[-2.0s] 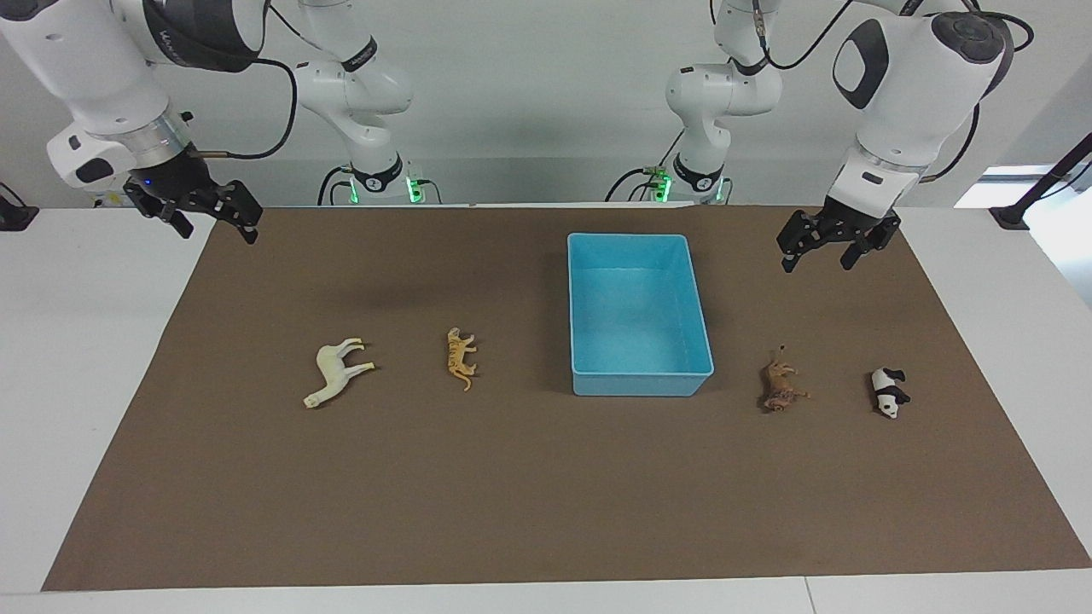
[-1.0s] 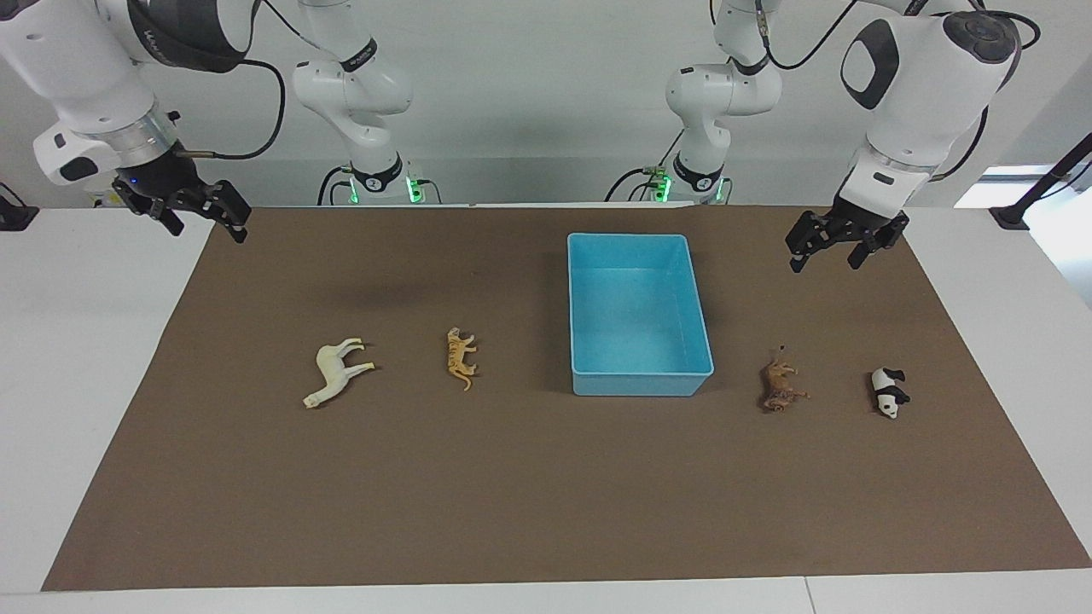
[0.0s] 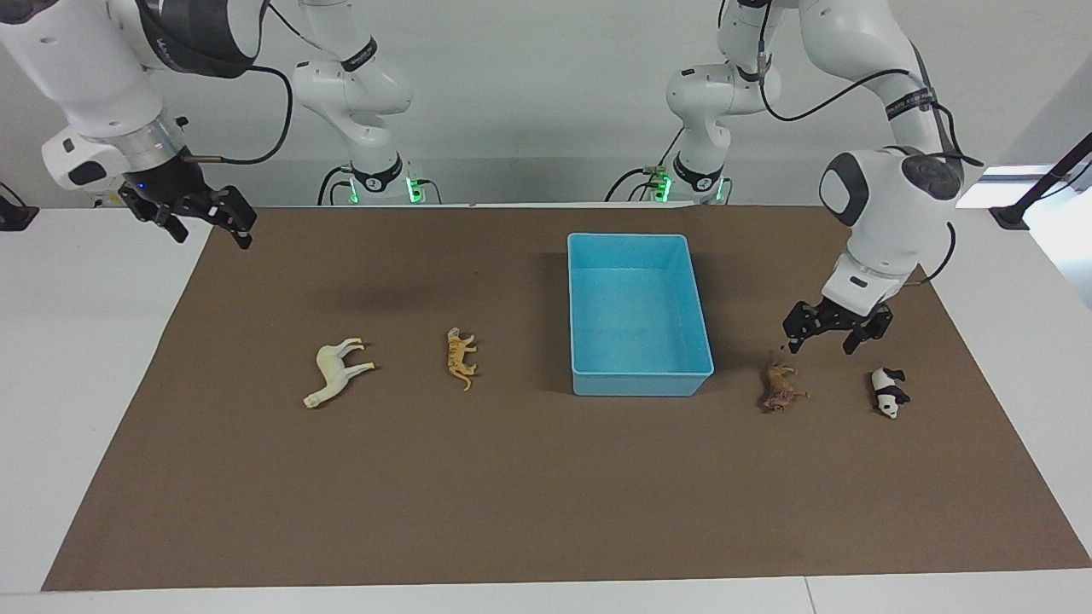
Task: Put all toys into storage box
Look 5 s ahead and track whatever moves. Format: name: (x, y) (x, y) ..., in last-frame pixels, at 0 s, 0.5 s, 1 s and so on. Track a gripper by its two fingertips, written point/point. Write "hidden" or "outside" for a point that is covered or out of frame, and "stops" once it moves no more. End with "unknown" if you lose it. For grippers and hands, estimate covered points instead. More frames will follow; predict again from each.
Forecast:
cream toy horse: (336, 370) (336, 370) (336, 370) (336, 370) (336, 370) (336, 370) (336, 372) (332, 369) (414, 330) (573, 312) (635, 345)
brown toy lion: (780, 385) (780, 385) (780, 385) (781, 387) (802, 382) (735, 315) (663, 325) stops
robot's left gripper: (797, 352)/(847, 352) (773, 374)/(823, 379) (760, 371)/(807, 376) (761, 375)/(789, 379) (782, 367)/(800, 369) (720, 300)/(739, 301) (646, 283)/(675, 283) (691, 283)/(743, 284) (817, 331)/(873, 337) (873, 364)/(930, 370) (865, 380)/(917, 386)
robot's right gripper: (187, 242)/(247, 248) (264, 330)/(319, 327) (276, 364)/(328, 346) (286, 364)/(335, 342) (304, 365)/(352, 348) (310, 378)/(357, 361) (317, 379)/(356, 366) (324, 375)/(345, 369) (364, 338)/(388, 335) (571, 307)/(595, 302) (624, 345)/(650, 342)

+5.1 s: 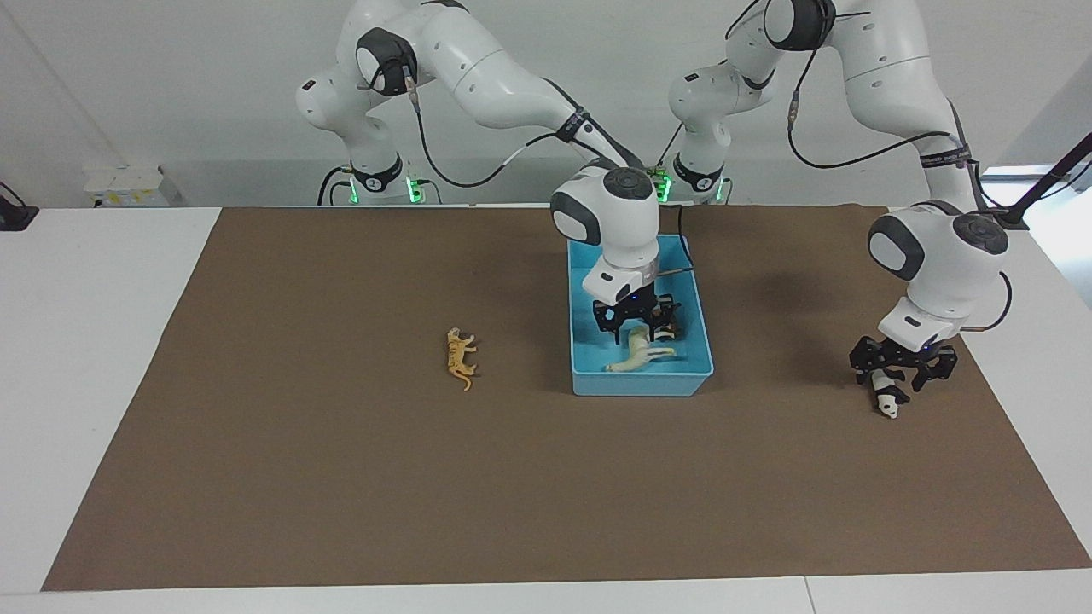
orange toy tiger: (459, 356) (459, 356) (459, 356) (459, 356) (459, 356) (460, 356) (467, 351) (525, 322) (639, 289) (631, 333) (631, 336)
toy panda: (889, 392) (889, 392) (882, 392) (882, 391) (808, 337) (697, 295) (635, 314) (609, 316) (609, 315) (605, 309) (601, 305)
robot's left gripper: (866, 380)/(918, 386) (862, 383)/(913, 389) (854, 384)/(900, 389) (866, 391)/(873, 392) (801, 333)/(808, 334) (653, 278)/(661, 277) (635, 272)/(680, 265) (714, 262)/(763, 253) (799, 222)/(855, 219) (806, 242)/(863, 240) (811, 240)/(869, 241)
robot's right gripper: (619, 342)/(649, 340) (557, 309)/(610, 320) (456, 357)/(506, 363) (430, 356)/(476, 360) (433, 356)/(477, 359) (448, 354)/(475, 355) (449, 352)/(477, 353) (512, 297)/(544, 299) (628, 286)/(658, 284) (605, 296)/(654, 300) (480, 308)/(532, 317)

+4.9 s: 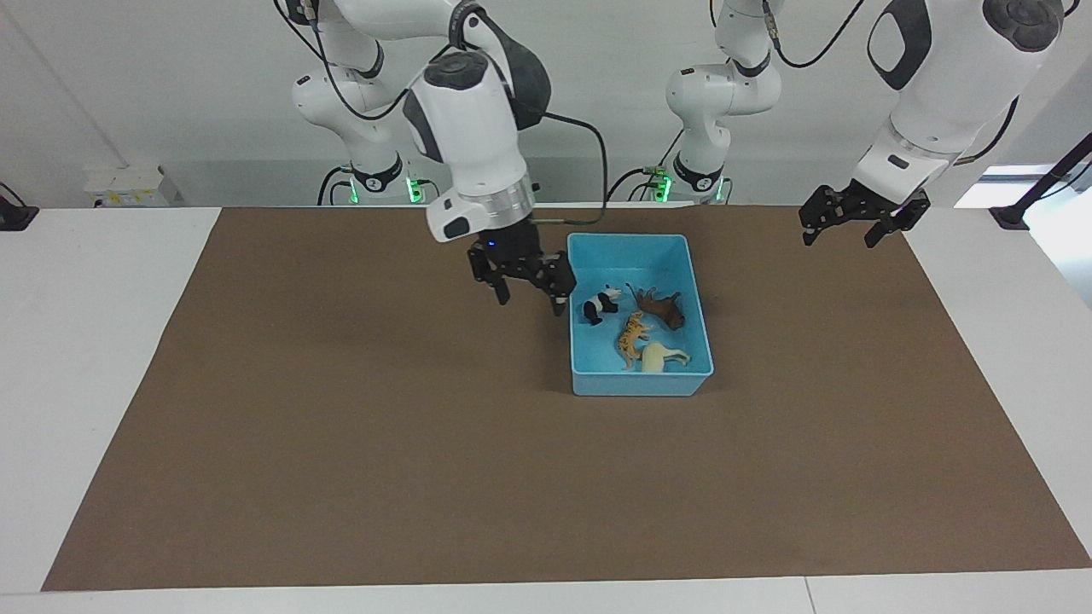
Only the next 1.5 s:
robot's right gripper: (505, 303)/(555, 313) (302, 326)/(362, 329) (178, 271)/(240, 274) (177, 219)/(238, 223)

